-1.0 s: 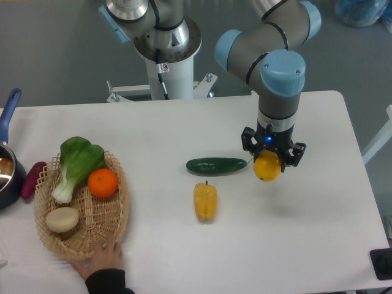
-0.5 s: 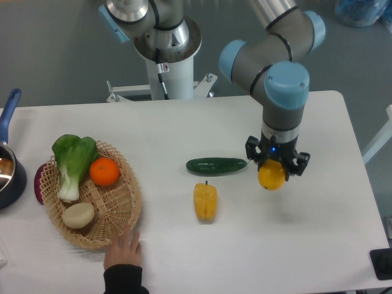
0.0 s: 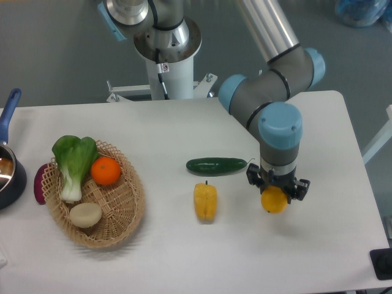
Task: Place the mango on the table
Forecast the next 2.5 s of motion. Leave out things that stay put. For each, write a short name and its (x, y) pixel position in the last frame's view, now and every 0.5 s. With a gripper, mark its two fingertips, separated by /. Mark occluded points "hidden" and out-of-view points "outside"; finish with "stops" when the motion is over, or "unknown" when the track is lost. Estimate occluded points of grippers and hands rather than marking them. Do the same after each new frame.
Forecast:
yellow mango: (274, 198) (268, 225) (245, 234) (238, 231) (237, 227) (237, 227)
gripper: (279, 196)/(273, 193) (275, 225)/(265, 223) (253, 235)/(240, 232) (247, 238)/(213, 232) (264, 227)/(229, 223) (296, 187)/(261, 181)

